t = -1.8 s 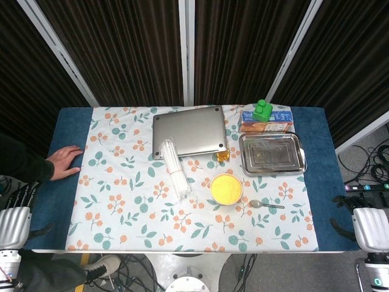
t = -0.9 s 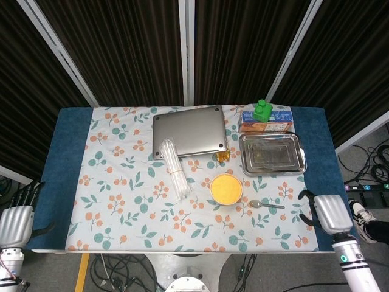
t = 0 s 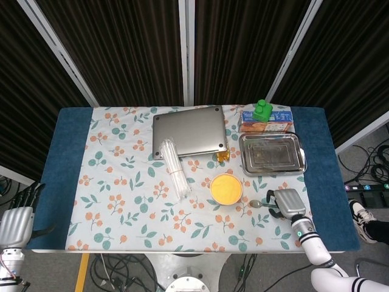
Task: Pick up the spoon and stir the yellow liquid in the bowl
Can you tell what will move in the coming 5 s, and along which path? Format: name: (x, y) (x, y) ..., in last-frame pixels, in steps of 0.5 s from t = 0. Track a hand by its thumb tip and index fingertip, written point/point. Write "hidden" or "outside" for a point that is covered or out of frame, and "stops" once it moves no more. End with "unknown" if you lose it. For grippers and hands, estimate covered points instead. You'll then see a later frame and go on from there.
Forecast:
metal spoon: (266, 205) (267, 206) (262, 191) (234, 181) (232, 184) (232, 185) (232, 186) (234, 180) (234, 177) (230, 182) (229, 185)
right robot hand: (269, 209)/(267, 202) (266, 207)/(265, 203) (262, 193)/(260, 189) (235, 183)/(232, 179) (239, 189)/(232, 175) (238, 188)/(233, 178) (238, 187)/(235, 182) (238, 182)/(233, 176) (237, 178)/(230, 172) (234, 179)/(226, 174) (233, 182)/(224, 176)

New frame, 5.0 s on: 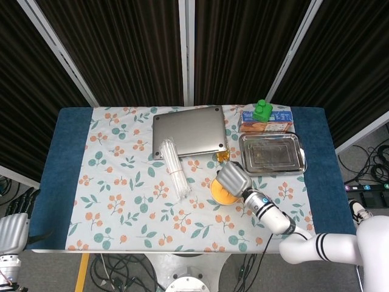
metal spoon: (229, 185) (228, 185) (229, 184) (232, 182) (231, 182) (229, 183) (227, 184) (224, 184) (220, 188) (227, 184) (250, 168)
right robot hand: (233, 182)/(224, 176) (232, 182)/(224, 176) (233, 182)/(225, 176) (237, 181)/(230, 175) (236, 180)/(228, 174) (234, 179)/(229, 172) (232, 180)/(226, 172) (229, 180)/(222, 172) (226, 184)/(218, 176) (231, 180)/(221, 172) (253, 168)/(246, 159)

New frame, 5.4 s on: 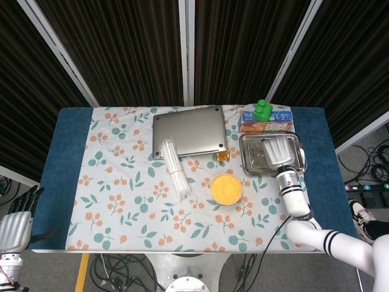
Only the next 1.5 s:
right robot hand: (270, 158)/(266, 148) (278, 160)/(277, 149) (291, 170)/(290, 153) (307, 178)/(308, 160)

